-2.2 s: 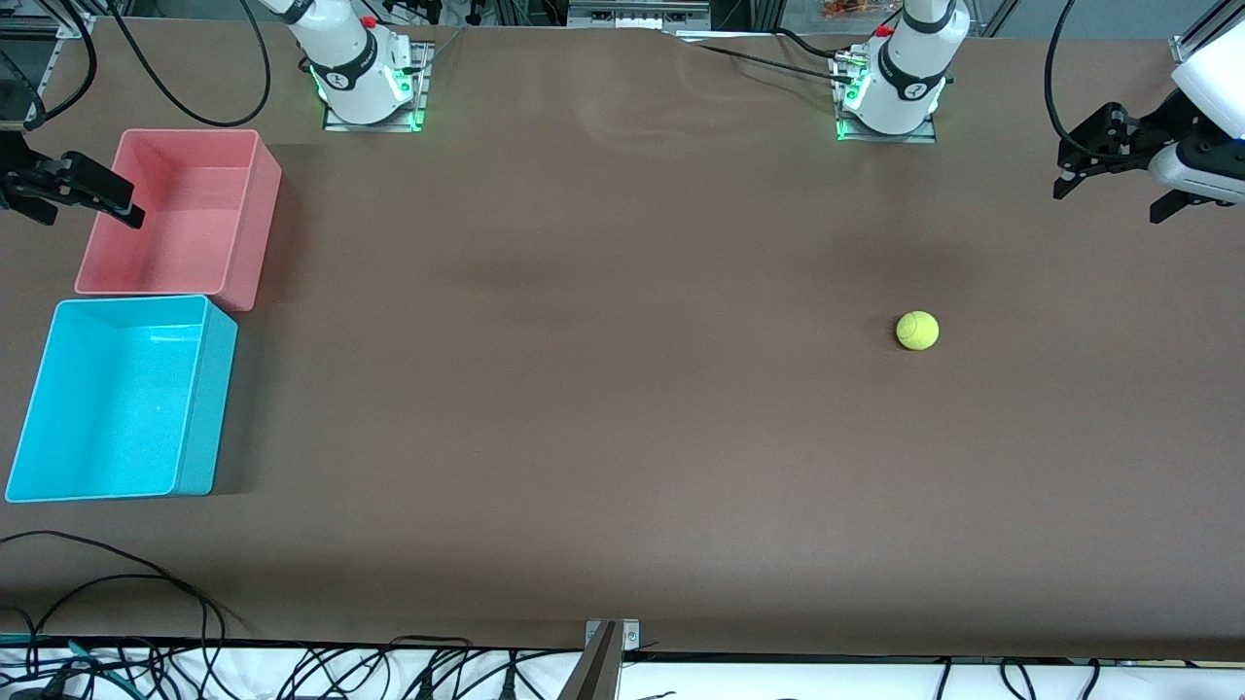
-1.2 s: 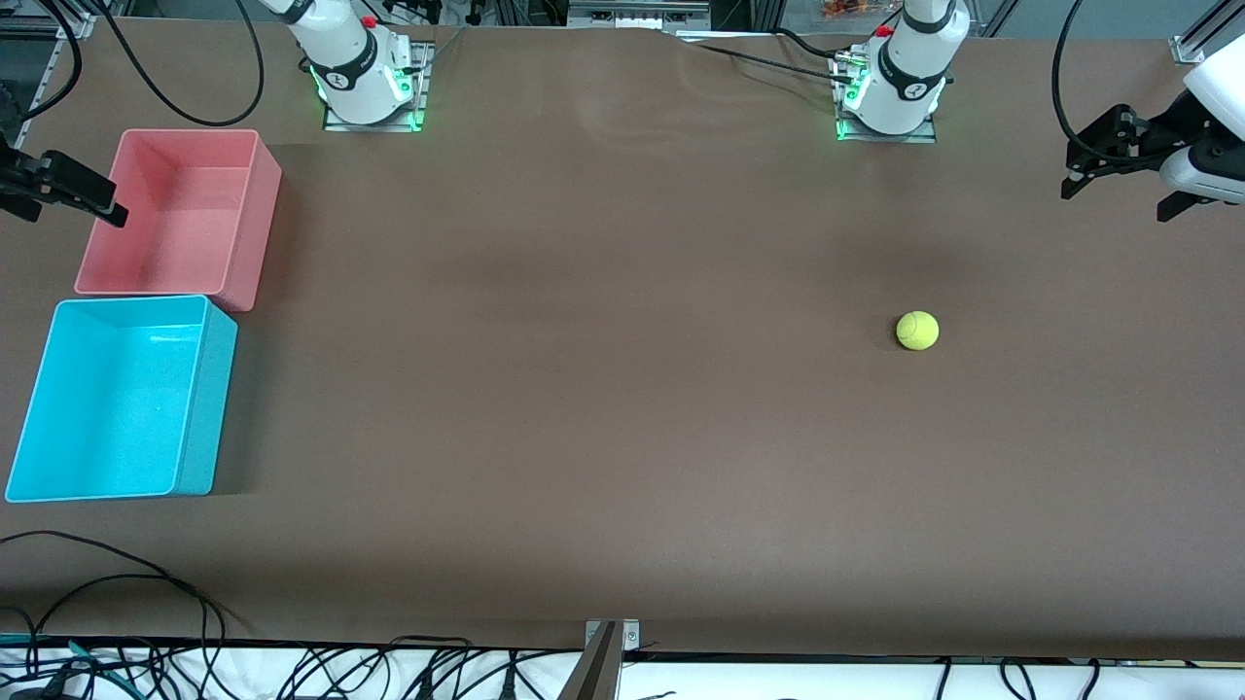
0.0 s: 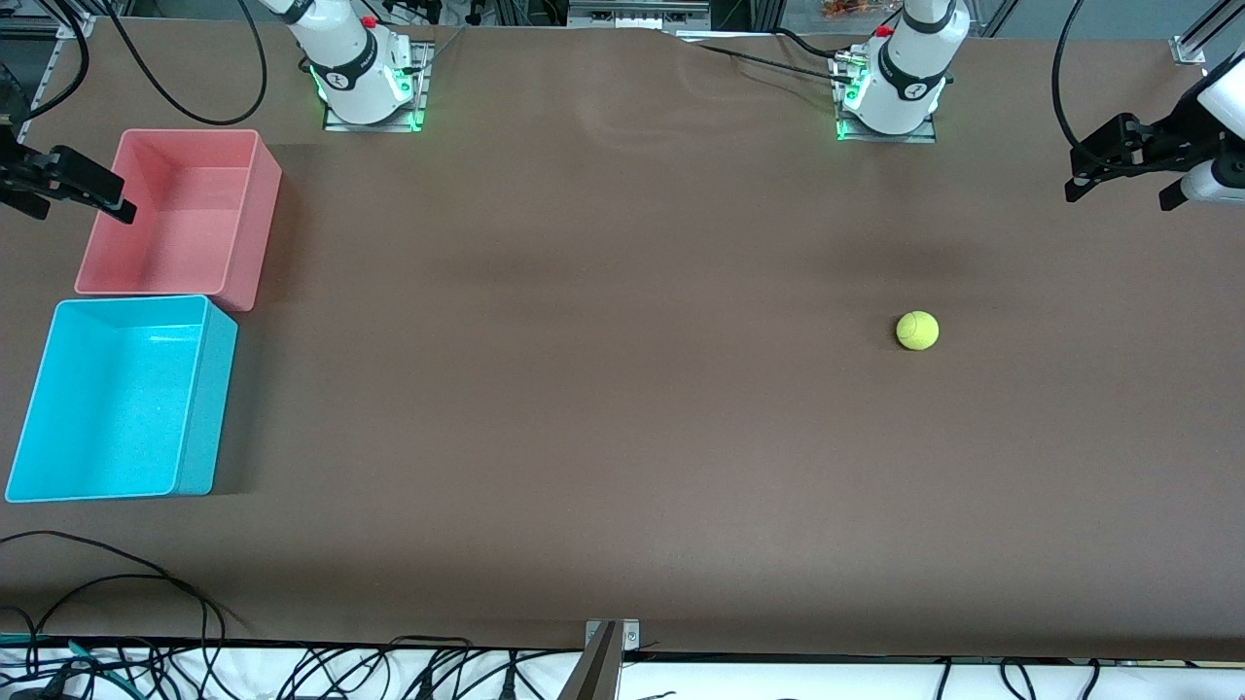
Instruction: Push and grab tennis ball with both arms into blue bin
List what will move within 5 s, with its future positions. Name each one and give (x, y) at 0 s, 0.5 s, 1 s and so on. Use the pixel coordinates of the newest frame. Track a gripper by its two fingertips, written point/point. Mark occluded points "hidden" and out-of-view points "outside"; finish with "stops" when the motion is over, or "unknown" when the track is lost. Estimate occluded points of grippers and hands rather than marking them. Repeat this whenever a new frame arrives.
robot's left gripper: (1072, 192)/(1157, 201) (1068, 196)/(1152, 203) (1063, 211)/(1142, 216) (1059, 206)/(1139, 212) (1058, 205)/(1139, 211) (1057, 205)/(1138, 211) (1057, 205)/(1138, 211) (1061, 207)/(1141, 213) (1059, 214)/(1138, 220) (1044, 236)/(1118, 240) (1045, 256)/(1116, 257)

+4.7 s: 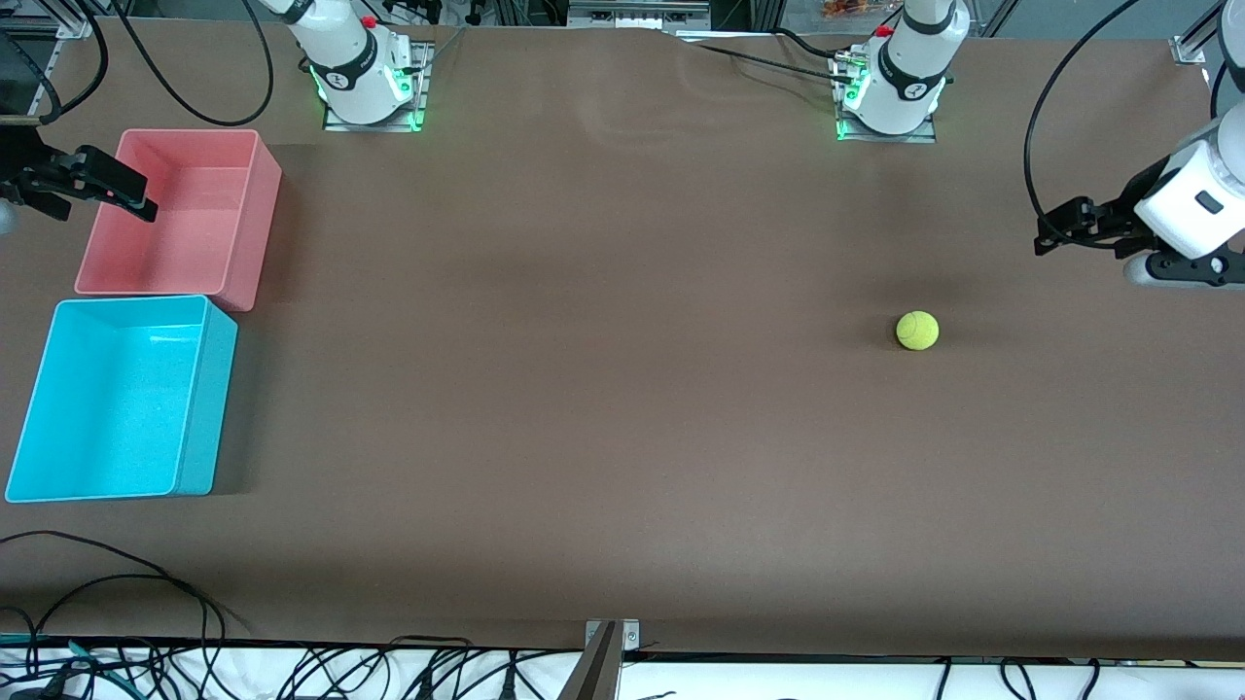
robot's left gripper: (1040, 245)/(1113, 248) (1038, 255)/(1107, 257) (1037, 261)/(1105, 261) (1021, 278)/(1087, 278) (1001, 282)/(1057, 282) (1008, 277)/(1018, 278) (1000, 277)/(1001, 277) (974, 284)/(974, 285) (982, 298)/(982, 298) (979, 306)/(979, 306) (965, 317)/(966, 317)

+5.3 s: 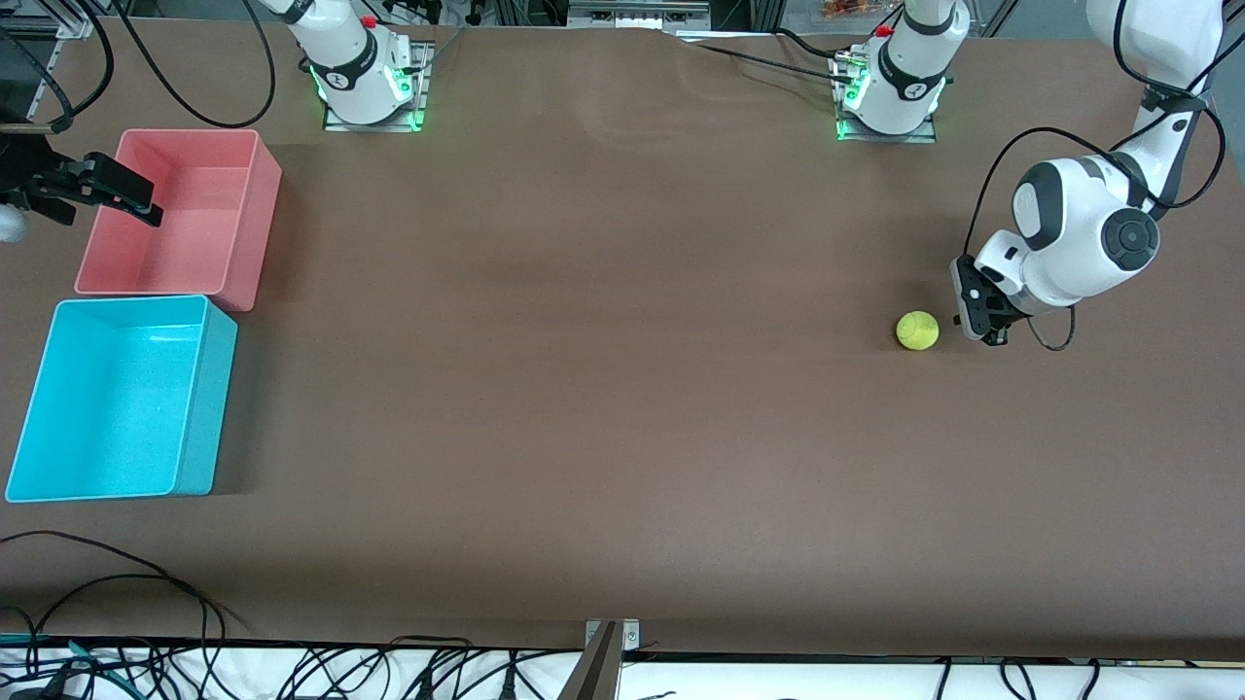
yellow-green tennis ball: (918, 331) (918, 331) (918, 331) (908, 331) (830, 338) (681, 347) (545, 350) (414, 351) (317, 349) (251, 348) (275, 350)
robot's left gripper: (960, 321)/(960, 321) (953, 326)/(953, 327) (950, 328)/(950, 329) (945, 331)/(945, 331) (854, 335)/(854, 336) (840, 337)/(840, 338) (850, 338)/(850, 339) (890, 327)/(897, 345) (907, 300)/(928, 347) (930, 301)/(957, 350) (954, 299)/(989, 350)
robot's right gripper: (75, 217)/(155, 218) (74, 217)/(154, 218) (73, 218)/(153, 220) (74, 223)/(154, 224) (76, 224)/(156, 225) (73, 225)/(153, 227) (99, 248)/(175, 249) (97, 247)/(173, 249) (98, 247)/(174, 249) (98, 247)/(174, 249) (110, 268)/(185, 270)

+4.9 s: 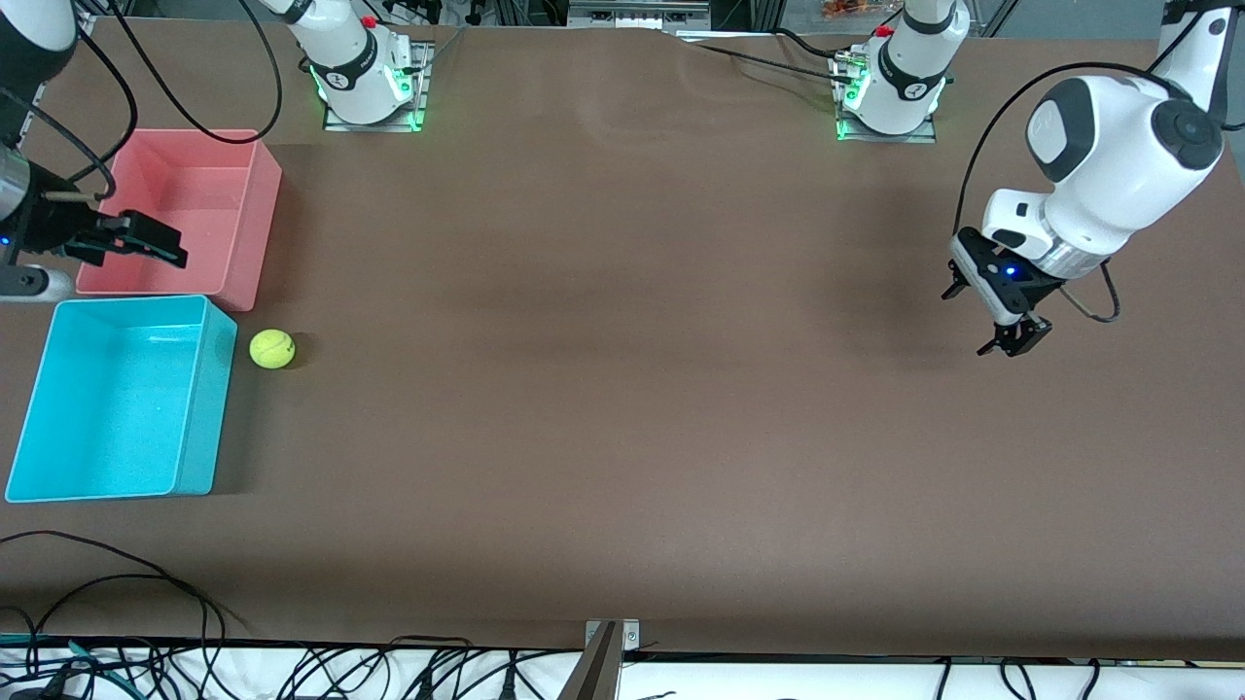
yellow-green tennis ball: (272, 348) (286, 360) (290, 360) (289, 360) (289, 360) (288, 360) (290, 362) (222, 371) (138, 345) (137, 333) (170, 343)
robot's left gripper: (950, 299)/(982, 350) (971, 270)/(1024, 314) (1008, 220)/(1075, 252) (1043, 176)/(1119, 201) (1038, 164)/(1121, 182) (1022, 167)/(1105, 176) stops
robot's right gripper: (105, 258)/(180, 260) (153, 324)/(221, 325) (223, 390)/(282, 391) (249, 381)/(304, 380) (255, 363)/(309, 361) (259, 361)/(310, 357) (270, 364)/(307, 361) (202, 372)/(244, 370) (115, 346)/(156, 340) (131, 337)/(166, 328) (157, 348)/(192, 335)

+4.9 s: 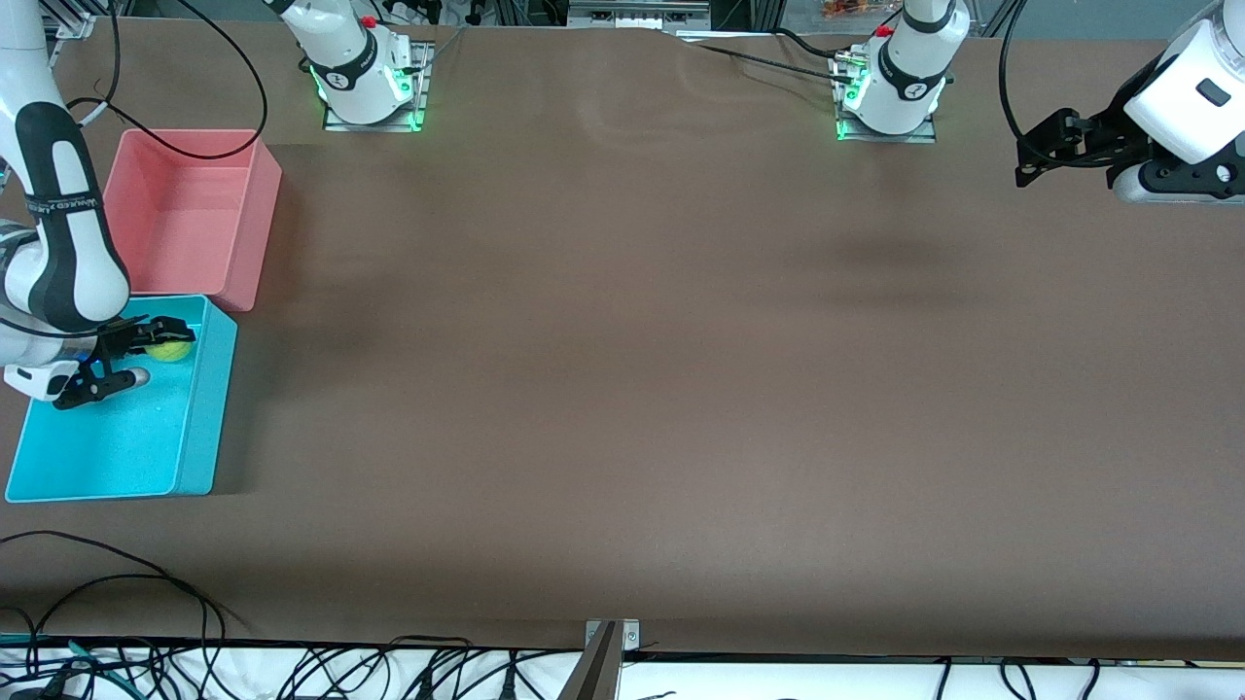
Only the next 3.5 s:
robot's right gripper: (157, 347)/(190, 335) (148, 352)/(194, 335) (99, 355)/(153, 338) (53, 343)/(120, 337) outside/(65, 292) (72, 238)/(149, 236) (120, 234)/(194, 228) (84, 228)/(164, 227)

